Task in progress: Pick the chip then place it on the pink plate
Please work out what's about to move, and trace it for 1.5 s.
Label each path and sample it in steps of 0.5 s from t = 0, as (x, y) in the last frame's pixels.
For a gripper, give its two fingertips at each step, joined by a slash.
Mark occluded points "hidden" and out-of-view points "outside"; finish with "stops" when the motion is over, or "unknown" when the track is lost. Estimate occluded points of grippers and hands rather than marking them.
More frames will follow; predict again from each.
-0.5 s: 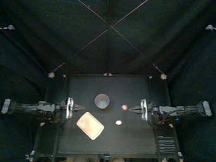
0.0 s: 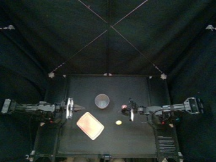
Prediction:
right gripper: (118, 112)/(118, 112) (120, 119)/(118, 118) (121, 124)/(116, 122) (120, 126)/(115, 123)

